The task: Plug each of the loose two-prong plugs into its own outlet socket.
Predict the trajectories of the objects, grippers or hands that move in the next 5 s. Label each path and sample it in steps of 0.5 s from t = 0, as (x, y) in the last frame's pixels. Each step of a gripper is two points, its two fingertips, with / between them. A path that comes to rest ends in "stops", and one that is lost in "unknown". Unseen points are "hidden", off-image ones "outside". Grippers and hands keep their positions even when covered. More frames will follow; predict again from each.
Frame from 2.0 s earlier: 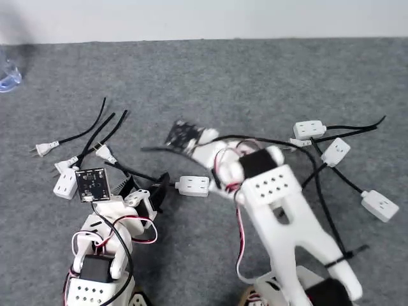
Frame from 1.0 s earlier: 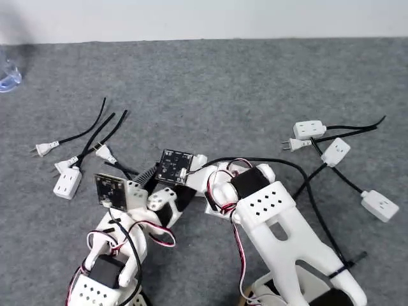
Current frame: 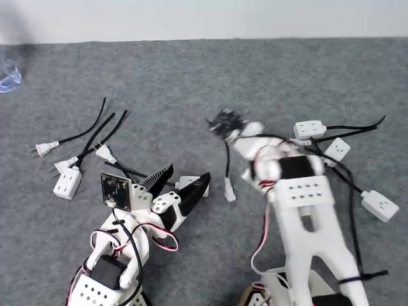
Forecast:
white two-prong plug with black cord: (225, 161) (214, 156) (214, 156) (213, 155) (246, 135) (270, 154) (278, 166) stops
left gripper: (172, 164)/(209, 172) (125, 161)/(160, 155) (108, 165)/(142, 155) (105, 166)/(138, 155) stops
right gripper: (245, 171)/(265, 157) (238, 177)/(259, 161) (220, 188)/(237, 174) (222, 184)/(232, 177) (251, 159)/(260, 155) (261, 174)/(270, 175) (261, 185)/(272, 188) (260, 186)/(273, 188) (269, 189)/(286, 185) (285, 194)/(305, 180) (264, 201)/(271, 178)

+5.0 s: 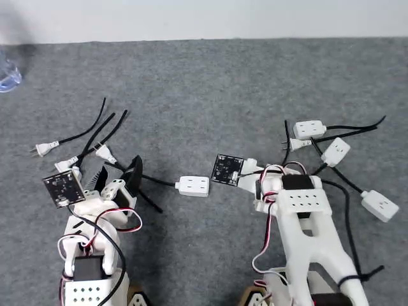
white two-prong plug with black cord: (278, 166) (278, 166) (278, 166) (278, 166) (278, 168) (279, 172) (263, 172) (262, 181) (261, 188) (261, 191) (261, 191)
left gripper: (105, 166)/(138, 155) (105, 166)/(138, 155) (105, 166)/(138, 155) (105, 166)/(139, 155) (108, 167)/(142, 158) (114, 170)/(149, 163) stops
right gripper: (264, 201)/(271, 178) (262, 200)/(268, 178) (260, 193)/(267, 179) (264, 193)/(266, 182) (265, 195)/(263, 185) (261, 200)/(258, 191) (241, 194)/(240, 185) (238, 199)/(238, 190) (235, 203)/(235, 193) (233, 202)/(234, 192) (233, 198)/(235, 187)

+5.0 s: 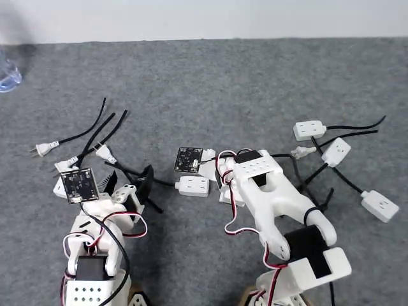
white two-prong plug with black cord: (261, 191) (261, 191) (261, 191) (261, 191) (261, 193) (261, 197) (262, 198) stops
left gripper: (115, 170)/(150, 164) (120, 169)/(155, 164) (125, 170)/(161, 166) (129, 173)/(166, 170) stops
right gripper: (233, 198)/(235, 187) (231, 193)/(235, 179) (231, 197)/(234, 180) (230, 206)/(231, 190) (229, 201)/(231, 192) (233, 202)/(235, 193) (233, 203)/(235, 194) (233, 205)/(235, 194) (233, 206)/(234, 194) (228, 208)/(230, 193) (229, 206)/(231, 192)

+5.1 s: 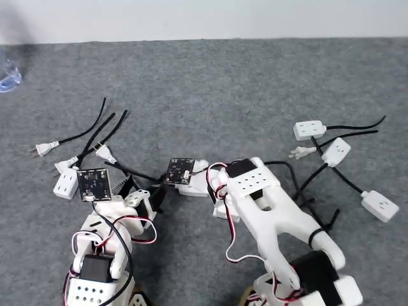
left gripper: (131, 175)/(168, 172) (131, 175)/(168, 172) (131, 175)/(168, 172) (131, 175)/(168, 172) (131, 175)/(168, 172) (131, 175)/(168, 172) (131, 175)/(168, 172) (131, 175)/(168, 172) (131, 174)/(168, 171) (131, 171)/(167, 168) (145, 160)/(180, 164)
right gripper: (229, 206)/(231, 192) (228, 201)/(231, 189) (228, 197)/(231, 184) (229, 200)/(233, 186) (232, 207)/(235, 193) (233, 210)/(236, 195) (232, 210)/(235, 195) (229, 208)/(231, 197) (227, 204)/(229, 195) (223, 198)/(227, 190) (208, 193)/(212, 185)

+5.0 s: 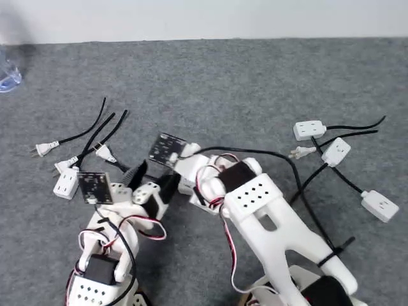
white two-prong plug with black cord: hidden hidden (260, 198) (256, 196) (254, 194) (252, 193) hidden (265, 212) (305, 212) (333, 212) (336, 210)
left gripper: (145, 160)/(180, 164) (150, 160)/(186, 166) (150, 161)/(186, 166) (148, 160)/(184, 165) (147, 161)/(184, 165) (145, 166)/(181, 167) (133, 164)/(170, 161) (133, 164)/(170, 161) (133, 164)/(169, 161) (127, 165)/(163, 160) (121, 166)/(156, 158)
right gripper: (208, 193)/(212, 185) (205, 189)/(210, 181) (208, 192)/(214, 184) (205, 190)/(211, 183) (205, 190)/(210, 182) (207, 188)/(212, 180) (220, 188)/(225, 180) (256, 193)/(262, 186) (310, 193)/(318, 186) (342, 194)/(353, 186) (343, 192)/(356, 181)

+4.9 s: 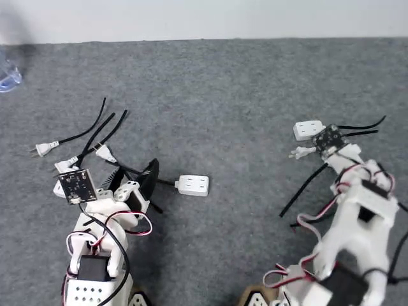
white two-prong plug with black cord: (331, 142) (331, 142) (334, 141) (344, 150) (322, 147) (303, 167) (289, 204) (274, 205) (271, 203) stops
white outlet socket with black cord: (320, 171) (320, 171) (321, 171) (326, 177) stops
left gripper: (120, 166)/(156, 158) (121, 167)/(157, 159) (121, 167)/(157, 161) (124, 168)/(159, 163) (126, 168)/(163, 163) stops
right gripper: (349, 197)/(363, 187) (318, 171)/(328, 155) (301, 155)/(307, 135) (297, 149)/(302, 139) (279, 134)/(284, 126) (246, 161)/(249, 152) (241, 209)/(242, 201) (237, 202)/(237, 193) (236, 198)/(235, 186) (234, 183)/(235, 168) (235, 198)/(236, 183)

